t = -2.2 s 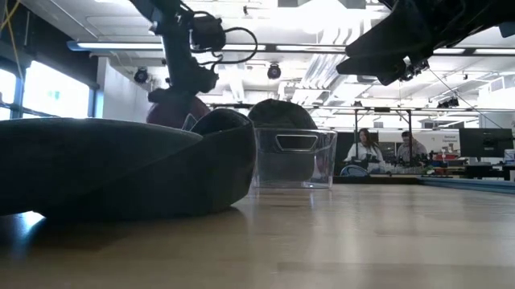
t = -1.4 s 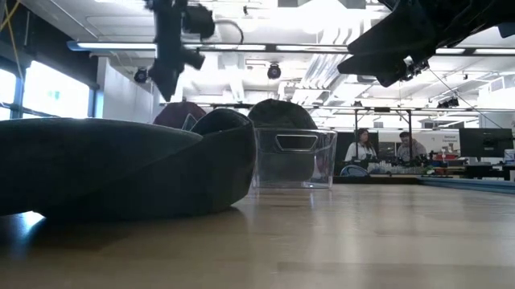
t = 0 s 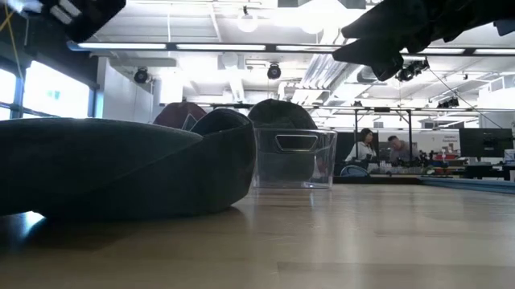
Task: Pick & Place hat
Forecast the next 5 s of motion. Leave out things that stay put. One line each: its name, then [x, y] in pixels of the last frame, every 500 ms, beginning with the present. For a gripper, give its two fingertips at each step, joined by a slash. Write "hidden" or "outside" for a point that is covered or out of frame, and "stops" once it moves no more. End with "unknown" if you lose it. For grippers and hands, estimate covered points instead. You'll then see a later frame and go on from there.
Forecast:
dark green baseball cap: [125, 167] [125, 167] [131, 172] [184, 96] hidden [221, 10] [232, 30] [231, 40] [227, 52] [230, 57] [233, 62]
robot's left gripper: outside [141, 134]/[70, 128] [85, 180]/[62, 193] [107, 106]/[107, 106] outside outside outside outside [141, 8]/[141, 8] [163, 43]/[163, 43] [177, 55]/[177, 55]
robot's right gripper: [342, 33]/[333, 54] [344, 36]/[334, 56] [344, 38]/[334, 58] [351, 22]/[338, 43] outside outside outside outside outside outside outside

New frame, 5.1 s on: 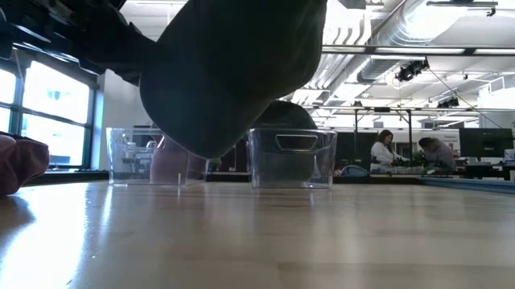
dark green baseball cap: [233, 63] [233, 60] [233, 57] [233, 51] [238, 50] [246, 53] [249, 60] [272, 58] [290, 81] [295, 125] [291, 132]
robot's left gripper: [177, 56]/[177, 56] [148, 32]/[148, 32] [149, 30]/[149, 30] [156, 29]/[156, 29] [133, 5]/[133, 5] [170, 42]/[170, 42] [175, 46]/[175, 46] [174, 94]/[162, 91] [168, 69]/[153, 59] stops
robot's right gripper: outside outside outside outside outside outside/[312, 4] outside/[295, 1] outside [277, 55]/[277, 54] [279, 97]/[279, 96] [272, 106]/[270, 100]

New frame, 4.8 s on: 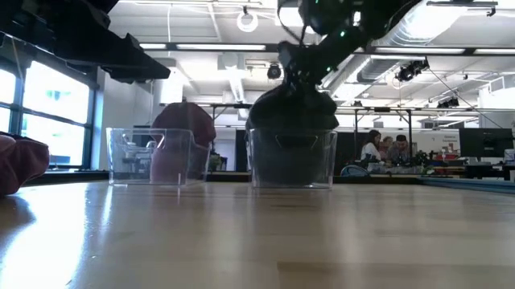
dark green baseball cap: [292, 131] [288, 133] [291, 120] [292, 123] [293, 126] [286, 131] [284, 134] [285, 134] [287, 134] [283, 135] [278, 134]
robot's left gripper: [167, 69]/[150, 58] [166, 70]/[148, 59] [164, 73]/[146, 62] [164, 73]/[145, 62] [164, 73]/[146, 62] [164, 74]/[146, 63] [164, 75]/[146, 65] [161, 80]/[142, 71] stops
robot's right gripper: [275, 103]/[274, 101] [270, 111]/[269, 101] [274, 69]/[279, 67] [284, 82]/[286, 84] [285, 58]/[293, 63] [273, 100]/[275, 100] [272, 98]/[271, 97] [268, 91]/[268, 83] [295, 70]/[294, 73] [309, 121]/[309, 121] [298, 117]/[298, 117]

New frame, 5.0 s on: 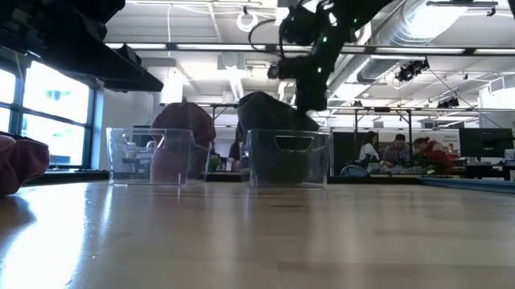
maroon baseball cap: [14, 163] [14, 163] [14, 163] [13, 167] [13, 170] [22, 168] [31, 166] [114, 110] [172, 122] [163, 134] [161, 127]
robot's left gripper: [160, 83]/[141, 74] [153, 72]/[139, 67] [57, 86]/[40, 69] [9, 132]/[12, 127] outside outside outside [3, 62]/[1, 62] [108, 117]/[108, 117] [84, 159]/[84, 159] [73, 126]/[73, 126]
robot's right gripper: [298, 117]/[298, 117] [302, 77]/[307, 79] [304, 87]/[304, 92] [311, 99]/[309, 100] [312, 100]/[310, 101] [314, 103]/[312, 104] [315, 104]/[313, 105] [318, 103]/[315, 103] [333, 69]/[325, 74] [261, 139]/[260, 138] [251, 137]/[251, 137]

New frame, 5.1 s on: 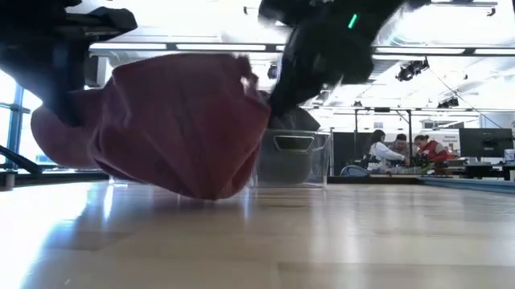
maroon baseball cap: [161, 125] [173, 111] [179, 69] [179, 53] [174, 52] [173, 75] [184, 122] [188, 126] [180, 128] [143, 161] [135, 171]
robot's left gripper: [79, 125]/[79, 125] [116, 105]/[116, 105] [141, 12]/[141, 12] [136, 9]/[136, 9] outside [103, 72]/[103, 72] [96, 133]/[96, 133] [113, 138]/[113, 138] [90, 102]/[88, 102] [87, 152]/[84, 152] [112, 79]/[86, 90]
robot's right gripper: [258, 121]/[258, 121] [346, 41]/[333, 48] [287, 13]/[286, 14] [264, 28]/[258, 16] [238, 50]/[241, 30] [266, 26]/[264, 24] [329, 54]/[322, 56] [297, 82]/[283, 85] [184, 112]/[183, 114] [206, 100]/[206, 101] [238, 172]/[237, 172]

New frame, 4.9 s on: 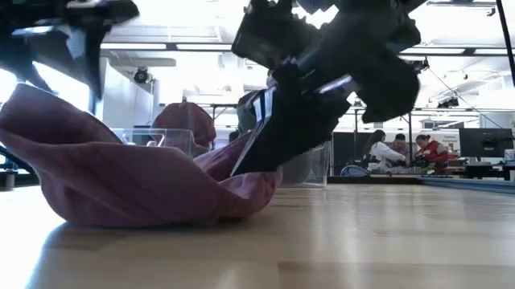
maroon baseball cap: [135, 170] [135, 173] [133, 181] [130, 184] [105, 179] [94, 177] [97, 177] [84, 131] [73, 49] [191, 111] [161, 165]
robot's left gripper: [100, 100]/[67, 111] [102, 38]/[85, 30] outside [102, 114]/[102, 114] [49, 177]/[49, 177] [85, 140]/[73, 142] [98, 209]/[52, 240] [97, 45]/[93, 44] outside [168, 60]/[167, 60] [96, 174]/[80, 169]
robot's right gripper: [237, 174]/[237, 174] [239, 173]/[239, 173] [288, 206]/[288, 206] [228, 117]/[228, 117] [258, 186]/[258, 186] [259, 142]/[259, 142] [265, 147]/[265, 147] [272, 151]/[271, 151] [279, 156]/[279, 156] [283, 159]/[283, 159] [286, 160]/[286, 160]

